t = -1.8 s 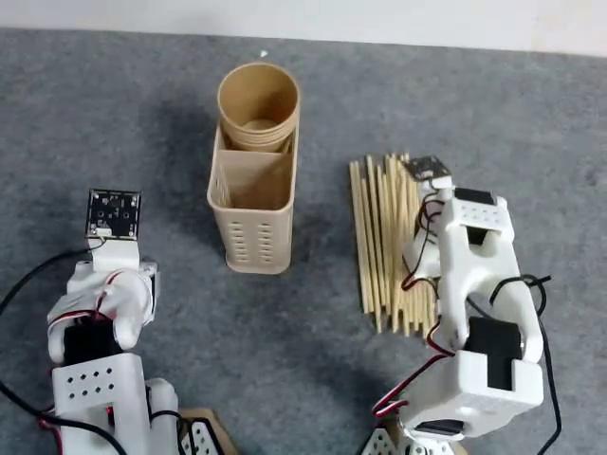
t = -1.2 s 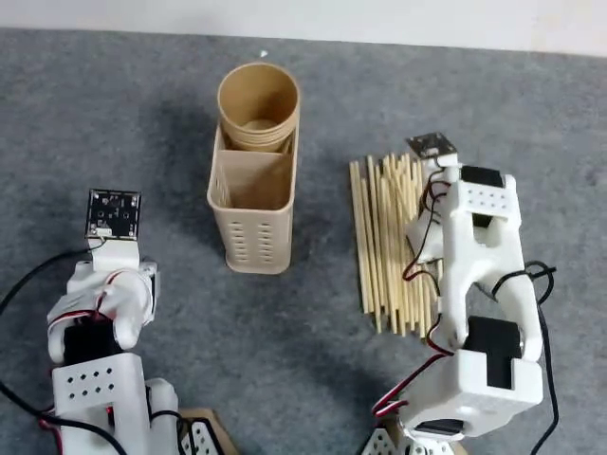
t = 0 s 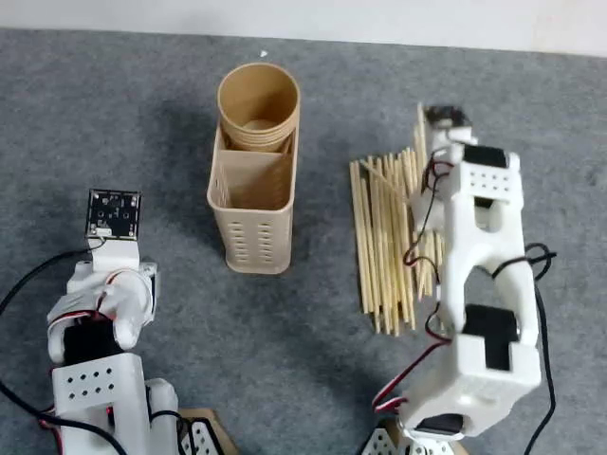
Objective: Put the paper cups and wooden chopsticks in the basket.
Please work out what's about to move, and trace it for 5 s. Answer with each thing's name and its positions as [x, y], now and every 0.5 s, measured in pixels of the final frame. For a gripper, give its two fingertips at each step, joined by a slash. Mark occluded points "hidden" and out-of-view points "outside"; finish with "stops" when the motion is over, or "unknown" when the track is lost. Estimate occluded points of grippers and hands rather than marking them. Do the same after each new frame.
wooden chopstick bundle: [427, 201] [424, 76] [366, 33] [280, 85] [263, 126] [287, 141] [287, 154] [287, 167] [287, 173] stops
wooden chopstick: [419, 220] [398, 180] [338, 224] stops
wooden chopstick: [429, 216] [408, 147] [327, 53] [248, 111] [231, 164] [234, 178] [264, 225] [295, 271] [309, 292] [313, 295] [316, 298]
wooden chopstick: [427, 190] [426, 62] [368, 19] [278, 61] [261, 126] [307, 251] [302, 252] [296, 253] stops
wooden chopstick pair: [441, 246] hidden hidden [441, 246] [441, 246] [441, 246] hidden hidden hidden hidden [446, 233]
right gripper: [420, 210]/[437, 209] [411, 131]/[429, 129] [349, 47]/[376, 45] [266, 104]/[292, 98] [251, 152]/[277, 144] [286, 150]/[315, 135] [336, 168]/[364, 159] [385, 186]/[413, 182] [411, 200]/[436, 198] [422, 211]/[442, 209] [432, 221]/[447, 219]

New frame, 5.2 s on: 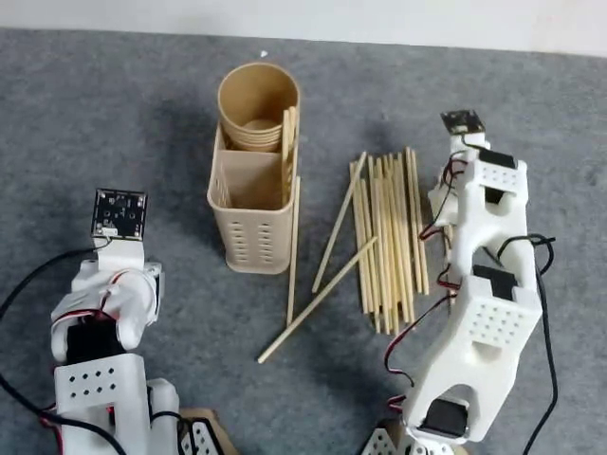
wooden chopstick pair: [446, 233] [397, 140] [351, 74] [316, 113] [281, 152] [260, 175] stops
wooden chopstick bundle: [409, 233] [409, 233] [409, 233] [409, 233] [409, 233] [409, 233] [410, 232] [411, 231] [406, 233] [409, 223] [414, 210]
left gripper: [123, 264]/[137, 264] [129, 272]/[142, 273] [134, 280]/[147, 281] stops
right gripper: [436, 226]/[450, 224] [387, 131]/[403, 129] [348, 62]/[368, 61] [353, 96]/[378, 95] [358, 131]/[388, 129] [367, 166]/[399, 164] [383, 202]/[413, 198] [399, 237]/[427, 233] [395, 248]/[416, 243] [400, 234]/[417, 230] [409, 216]/[423, 213]

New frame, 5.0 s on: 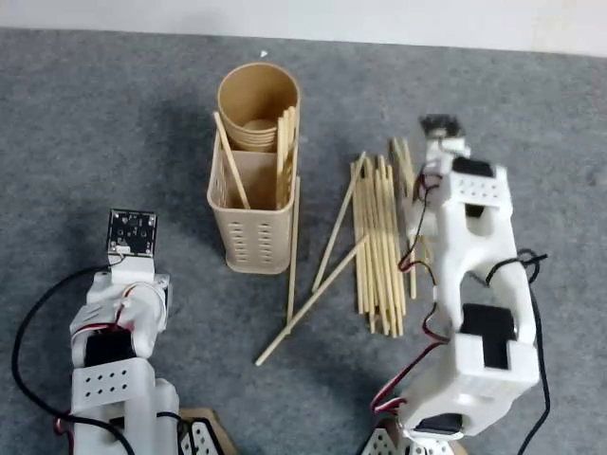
wooden chopstick bundle: [414, 210] [316, 153] [218, 95] [225, 123] [233, 150] [240, 178] stops
right gripper: [409, 216]/[423, 213] [312, 162]/[327, 158] [214, 108]/[230, 103] [278, 137]/[298, 132] [341, 166]/[366, 160] [404, 194]/[433, 189] [395, 234]/[421, 229] [391, 247]/[414, 242] [391, 250]/[413, 245] stops

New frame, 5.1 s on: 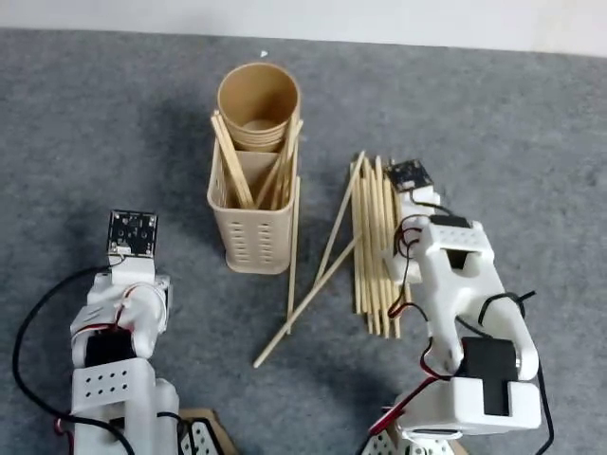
wooden chopstick pair: [399, 237] [398, 237] [398, 237] [392, 237] [396, 237] [397, 239] [342, 191] [286, 143] [230, 95] [233, 166] [234, 194]
right gripper: [392, 255]/[413, 250] [390, 254]/[412, 249] [389, 252]/[412, 249] [381, 248]/[402, 244] [388, 247]/[408, 244] [391, 252]/[405, 248] [335, 208]/[351, 203] [280, 164]/[298, 157] [225, 119]/[244, 111] [307, 133]/[336, 121] [359, 203]/[389, 195]

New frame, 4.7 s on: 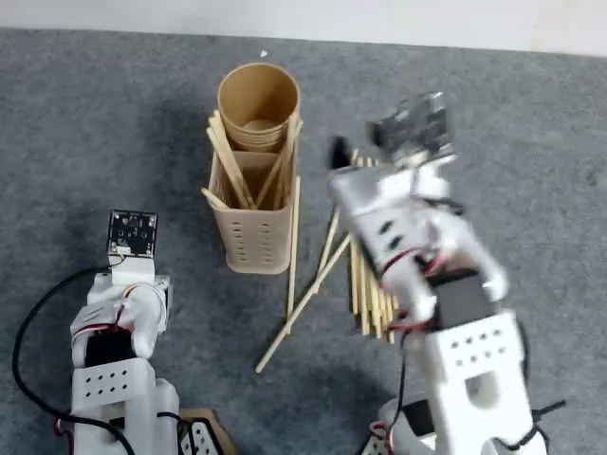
wooden chopstick pair: [385, 246] [385, 246] [388, 248] [390, 251] [392, 253] [390, 214] [360, 123] [242, 76] [220, 113] [237, 185] [237, 185]
right gripper: [340, 138]/[373, 125] [372, 246]/[400, 242] [381, 256]/[405, 252] [384, 257]/[403, 254] [386, 259]/[401, 256] [384, 232]/[397, 229] [352, 160]/[368, 157] [230, 80]/[250, 68] [226, 134]/[247, 122] [278, 153]/[308, 139] [367, 222]/[395, 218]

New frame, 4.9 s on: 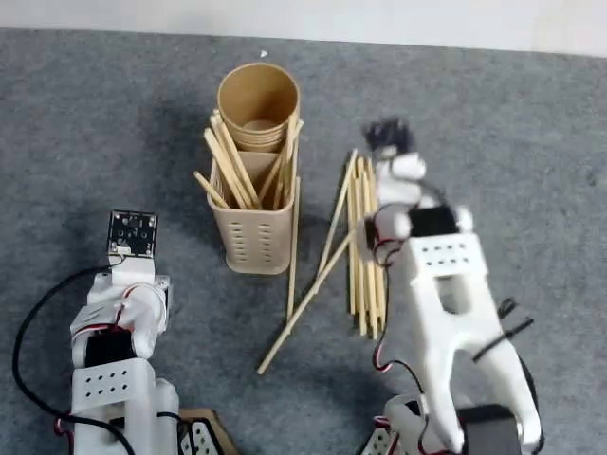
wooden chopstick pair: [376, 242] [380, 240] [385, 241] [397, 211] [396, 164] [330, 81] [257, 76] [228, 121] [232, 165] [233, 191] [233, 191]
wooden chopstick: [379, 244] [382, 243] [385, 243] [397, 228] [397, 198] [341, 124] [266, 114] [233, 137] [236, 156] [239, 228] [227, 326]
right gripper: [366, 216]/[395, 211] [372, 247]/[396, 243] [378, 255]/[395, 252] [391, 235]/[406, 233] [389, 197]/[404, 194] [321, 109]/[340, 104] [253, 109]/[270, 100] [251, 145]/[263, 137] [292, 167]/[303, 162] [331, 200]/[340, 197] [375, 222]/[384, 221]

